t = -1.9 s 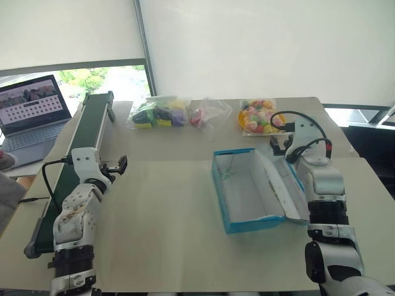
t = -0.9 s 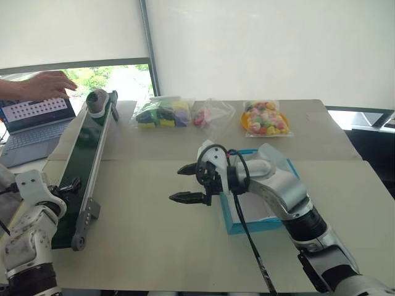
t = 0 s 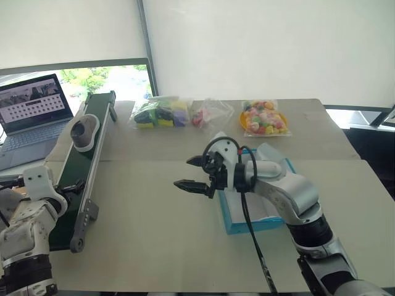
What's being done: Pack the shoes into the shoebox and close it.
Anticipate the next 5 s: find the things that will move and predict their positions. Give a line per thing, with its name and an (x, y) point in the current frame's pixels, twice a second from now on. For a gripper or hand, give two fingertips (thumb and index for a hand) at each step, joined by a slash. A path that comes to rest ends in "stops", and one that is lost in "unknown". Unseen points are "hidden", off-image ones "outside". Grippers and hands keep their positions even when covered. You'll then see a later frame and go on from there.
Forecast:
gray shoe with white sole: (85, 133) (80, 151) (84, 162) (122, 137) (164, 120) (170, 120) (175, 120) (175, 112) (208, 132) (241, 151) (267, 180)
blue shoebox with hinged lid: (262, 189) (262, 189) (262, 189) (262, 189) (262, 189) (260, 189) (259, 189) (259, 189) (260, 189) (262, 189) (273, 187)
left gripper: (45, 181)/(83, 181) (49, 180)/(84, 182) (68, 174)/(91, 177) (111, 151)/(130, 155) (153, 137)/(172, 139) (159, 137)/(177, 139) (164, 137)/(182, 139) (165, 134)/(184, 136) (178, 146)/(196, 156) (190, 159)/(207, 176) (197, 168)/(213, 190)
right gripper: (173, 183)/(186, 162) (173, 182)/(186, 161) (172, 174)/(185, 155) (165, 138)/(176, 128) (164, 111)/(173, 109) (170, 117)/(177, 115) (174, 122)/(181, 119) (178, 117)/(184, 115) (211, 135)/(215, 132) (244, 153)/(247, 149) (268, 178)/(270, 173)

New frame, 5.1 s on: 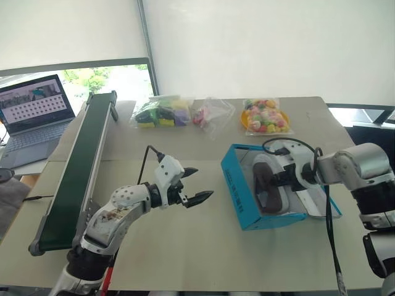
gray shoe with white sole: (270, 184) (265, 187) (264, 190) (258, 188) stops
gray shoe with white sole: (2, 175) (3, 171) (6, 160) (28, 120) (92, 96) (93, 108) (88, 124) (82, 143) (74, 162) (79, 155) (129, 119)
left gripper: (198, 170)/(214, 192) (170, 168)/(190, 185) (85, 163)/(119, 164) (63, 167)/(99, 168) (55, 167)/(92, 166) (59, 169)/(94, 168) (60, 171)/(95, 169) (55, 177)/(88, 175) (58, 178)/(85, 177) (68, 170)/(84, 171) (117, 139)/(130, 137)
right gripper: (270, 181)/(273, 177) (239, 175)/(247, 166) (191, 172)/(205, 154) (171, 180)/(185, 156) (171, 181)/(186, 160) (174, 184)/(189, 164) (176, 186)/(191, 167) (176, 185)/(191, 166) (176, 184)/(191, 164) (177, 175)/(193, 157) (183, 148)/(200, 142)
human hand: outside outside outside (32, 117)/(38, 129) (94, 91)/(103, 100) (8, 146)/(10, 152) outside outside outside outside outside

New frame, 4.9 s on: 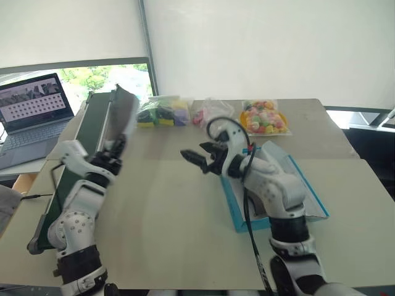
gray shoe with white sole: (121, 116) (179, 135) (189, 134) (196, 131) (241, 159) (248, 180) (245, 180) (240, 182) (239, 182) (239, 182) (244, 180)
blue shoebox with hinged lid: (268, 187) (263, 186) (263, 186) (263, 186) (263, 186) (264, 187) (268, 186) (268, 186) (268, 186) (268, 187) (275, 182)
left gripper: (110, 137)/(123, 134) (162, 152)/(175, 153) (171, 155)/(187, 157) (171, 161)/(192, 167) (175, 174)/(192, 189) (182, 180)/(198, 197) (183, 182)/(200, 200) (187, 181)/(202, 199) (192, 178)/(206, 198) (197, 175)/(209, 195) (197, 174)/(210, 194)
right gripper: (181, 152)/(199, 145) (198, 128)/(208, 123) (202, 123)/(209, 120) (211, 118)/(217, 116) (240, 140)/(243, 135) (239, 161)/(242, 156) (232, 164)/(236, 156) (250, 179)/(255, 173) (275, 210)/(282, 207) (298, 228)/(306, 228) (303, 204)/(310, 201)

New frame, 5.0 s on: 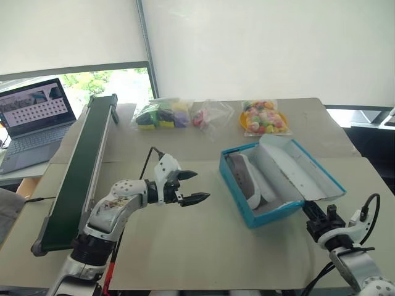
gray shoe with white sole: (257, 181) (254, 178) (255, 178) (255, 178) (247, 166) (246, 163) (246, 163) (247, 163) (249, 164) (249, 164) (236, 172)
gray shoe with white sole: (244, 180) (241, 177) (241, 176) (241, 176) (235, 165) (235, 162) (235, 163) (235, 163) (237, 163) (239, 163) (225, 170)
blue shoebox with hinged lid: (275, 182) (267, 179) (266, 178) (266, 178) (261, 167) (260, 165) (259, 166) (260, 166) (262, 166) (265, 168) (253, 175)
left gripper: (197, 174)/(210, 194) (197, 173)/(209, 194) (193, 175)/(206, 195) (192, 175)/(205, 195) (191, 173)/(205, 193) (190, 173)/(203, 192) (189, 174)/(203, 192) (191, 175)/(206, 193) (186, 179)/(202, 196) (184, 176)/(201, 193) (183, 176)/(199, 192)
right gripper: (303, 204)/(310, 201) (301, 177)/(308, 176) (288, 203)/(296, 203) (282, 213)/(292, 215) (274, 185)/(287, 187) (274, 178)/(288, 179) (277, 178)/(287, 168) (264, 188)/(271, 169) (260, 202)/(269, 184) (251, 195)/(262, 182) (233, 200)/(242, 183)

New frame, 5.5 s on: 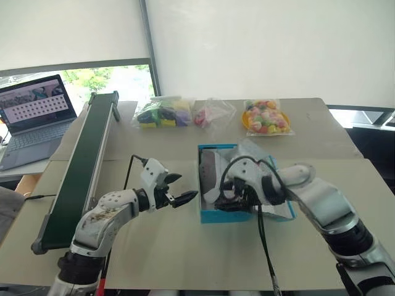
gray shoe with white sole: (223, 179) (228, 180) (220, 179) (224, 179) (225, 175) (225, 164) (213, 158) (209, 165) (209, 164) (209, 162) (209, 158)
gray shoe with white sole: (211, 176) (215, 177) (207, 176) (211, 176) (212, 173) (213, 165) (200, 159) (197, 163) (197, 162) (197, 161) (196, 157)
blue shoebox with hinged lid: (241, 183) (244, 183) (238, 183) (242, 182) (242, 175) (245, 158) (232, 162) (223, 168) (223, 166) (224, 161) (223, 148)
left gripper: (182, 175)/(198, 192) (184, 175)/(200, 192) (189, 176)/(204, 193) (189, 174)/(204, 191) (189, 171)/(203, 189) (186, 170)/(200, 188) (182, 169)/(196, 186) (181, 170)/(196, 187) (180, 167)/(194, 184) (177, 165)/(192, 183) (171, 162)/(186, 179)
right gripper: (215, 206)/(222, 185) (252, 207)/(262, 202) (256, 240)/(265, 240) (267, 217)/(276, 215) (265, 198)/(273, 196) (271, 164)/(277, 162) (244, 157)/(250, 157) (237, 196)/(244, 197) (246, 188)/(253, 187) (258, 173)/(265, 171) (259, 143)/(268, 139)

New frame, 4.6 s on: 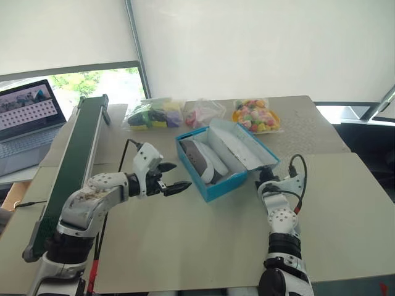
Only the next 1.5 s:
blue shoebox with hinged lid: (224, 160) (222, 145) (206, 163) (207, 168)
left gripper: (177, 165)/(191, 183) (170, 161)/(185, 178) (171, 168)/(189, 184) (155, 163)/(176, 175)
right gripper: (260, 170)/(268, 166) (259, 136)/(268, 133) (181, 138)/(189, 138) (189, 152)/(195, 145)

